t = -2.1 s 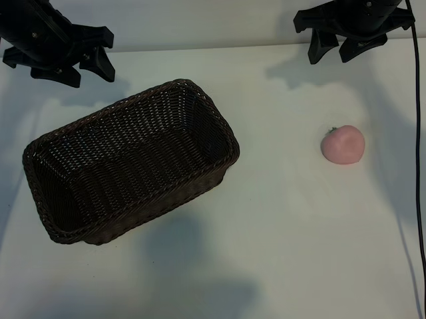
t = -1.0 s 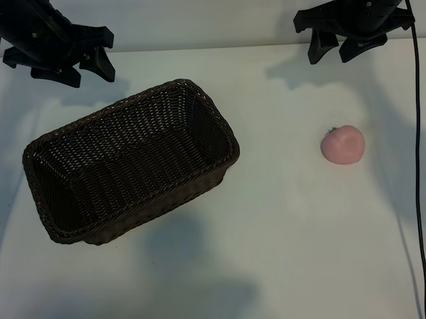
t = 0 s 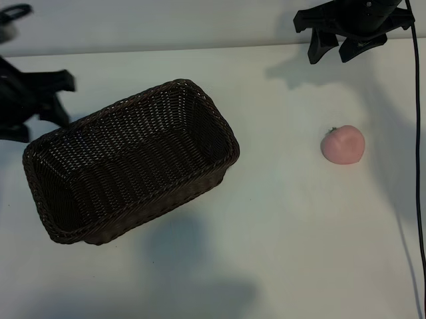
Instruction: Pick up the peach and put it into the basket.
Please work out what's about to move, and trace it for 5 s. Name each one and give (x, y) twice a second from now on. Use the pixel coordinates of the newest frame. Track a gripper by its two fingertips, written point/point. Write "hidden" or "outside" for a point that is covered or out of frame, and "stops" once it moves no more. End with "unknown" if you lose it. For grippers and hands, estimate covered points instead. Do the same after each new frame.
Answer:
dark brown wicker basket: (131, 161) (131, 161) (131, 161) (132, 161) (135, 160) (145, 158) (170, 158) (179, 128) (192, 112) (202, 106) (208, 108)
robot's left gripper: (29, 135)/(64, 123) outside/(28, 168) (11, 203)/(47, 187) (37, 211)/(69, 196) (56, 211)/(79, 200) (65, 207)/(77, 201) (93, 192)/(102, 189) (93, 146)/(102, 143) (108, 113)/(117, 111) (136, 113)/(144, 111) (141, 116)/(148, 115)

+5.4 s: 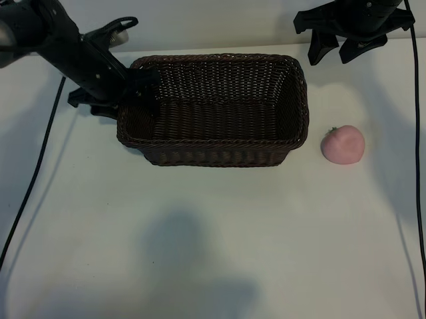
pink peach: (343, 145) (343, 145) (343, 145) (343, 145) (343, 145) (343, 145) (343, 145) (341, 143) (330, 118) (317, 91) (299, 86)
robot's left gripper: (133, 118)/(159, 112) (99, 89)/(130, 87) (75, 77)/(109, 77) (75, 90)/(108, 90) stops
robot's right gripper: (313, 59)/(340, 57) (313, 59)/(340, 57) (313, 59)/(341, 58) (314, 61)/(341, 59) (315, 62)/(342, 60) (339, 73)/(366, 68) (340, 126)/(366, 121) (334, 134)/(357, 130) (348, 134)/(350, 134) (348, 67)/(350, 67) (273, 77)/(276, 77)

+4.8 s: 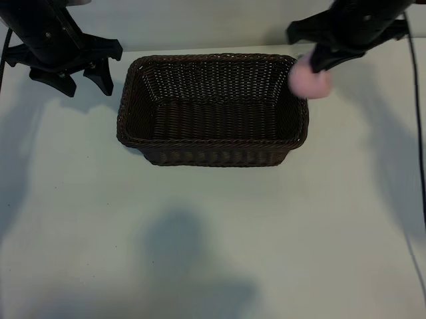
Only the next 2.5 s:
pink peach: (310, 77) (286, 95) (263, 113) (257, 120) stops
robot's right gripper: (315, 66)/(317, 66) (249, 94)/(251, 94) (234, 99)/(255, 94) (265, 62)/(293, 53) (295, 47)/(324, 43) (297, 47)/(326, 42)

